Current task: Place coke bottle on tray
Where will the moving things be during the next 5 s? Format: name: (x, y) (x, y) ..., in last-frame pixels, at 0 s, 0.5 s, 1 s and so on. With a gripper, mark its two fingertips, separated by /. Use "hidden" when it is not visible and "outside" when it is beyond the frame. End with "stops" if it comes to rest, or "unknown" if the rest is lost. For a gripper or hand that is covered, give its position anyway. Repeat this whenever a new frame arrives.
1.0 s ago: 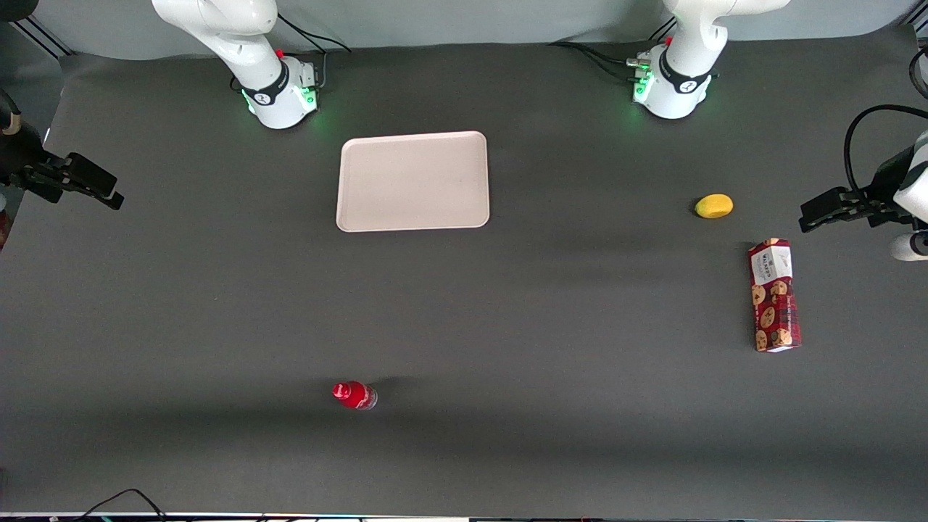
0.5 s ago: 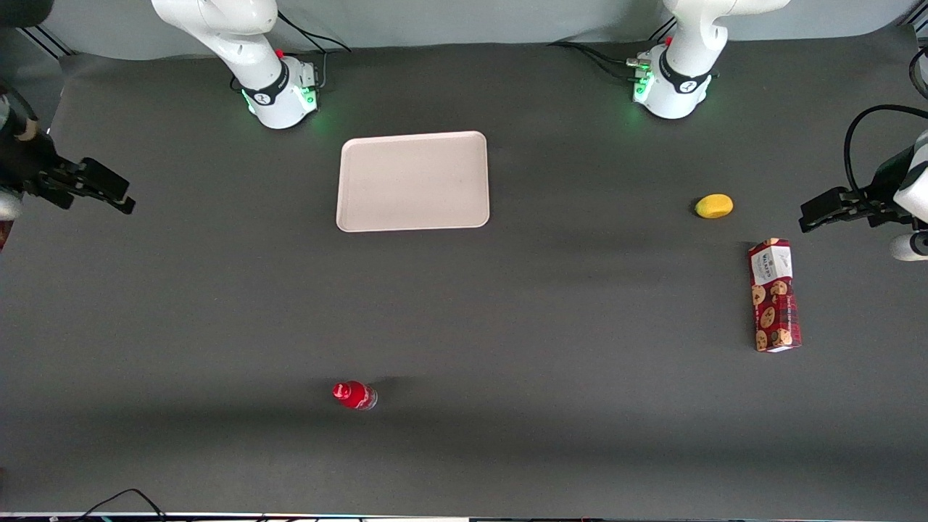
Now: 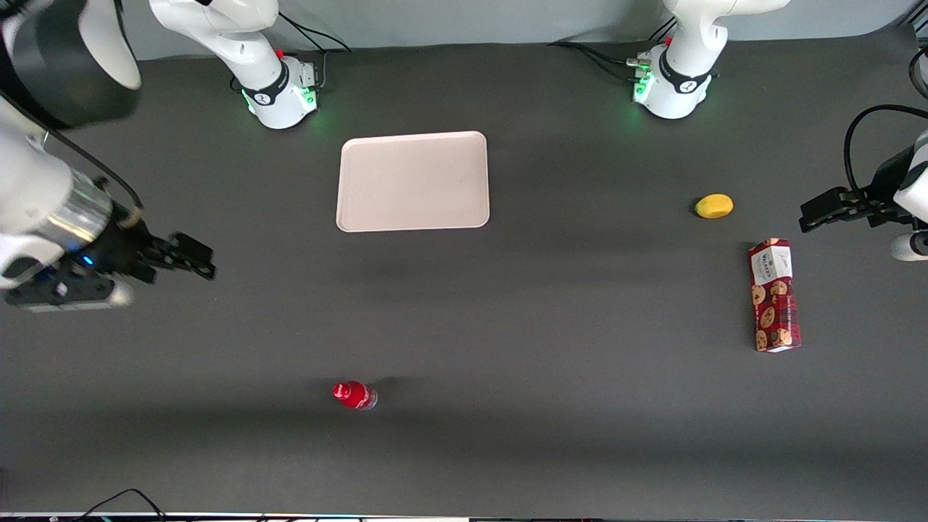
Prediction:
red coke bottle: (357, 396) (357, 396) (357, 396) (357, 396) (357, 396) (356, 394) (354, 390) (352, 386) (344, 369) (312, 284) (313, 214)
gripper: (159, 279)/(213, 275) (265, 353)/(318, 347) (306, 393)/(354, 387) (316, 400)/(361, 395) (320, 401)/(363, 395) (325, 400)/(361, 395) (337, 398)/(357, 395) (338, 398)/(353, 396) (325, 376)/(341, 374) (284, 285)/(303, 282) (287, 209)/(305, 205)

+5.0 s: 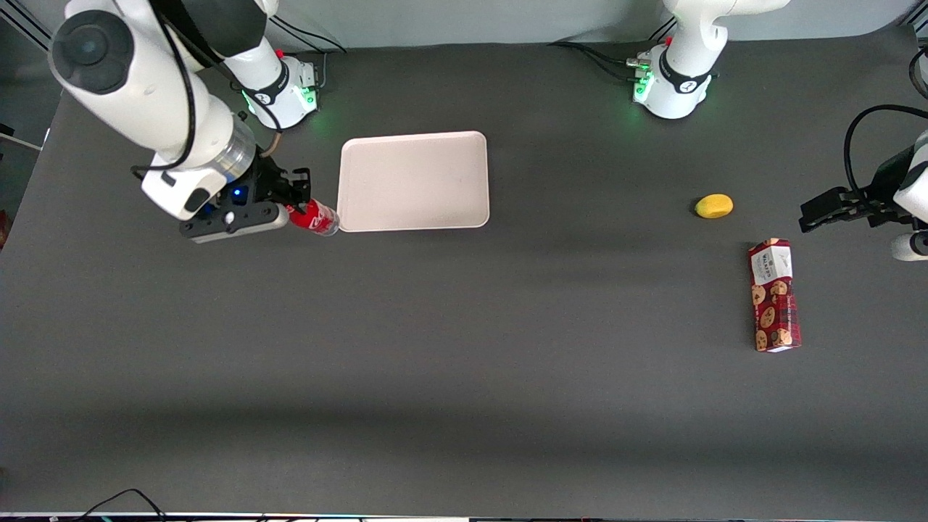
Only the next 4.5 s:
red coke bottle: (312, 216) (332, 192) (346, 187) stops
gripper: (285, 212)/(304, 208) (311, 183)/(326, 180) (336, 178)/(350, 176) (337, 180)/(351, 178) (338, 181)/(352, 179) (338, 182)/(352, 180) (334, 183)/(358, 179) (324, 183)/(364, 177) (274, 191)/(319, 187) (176, 213)/(223, 215)

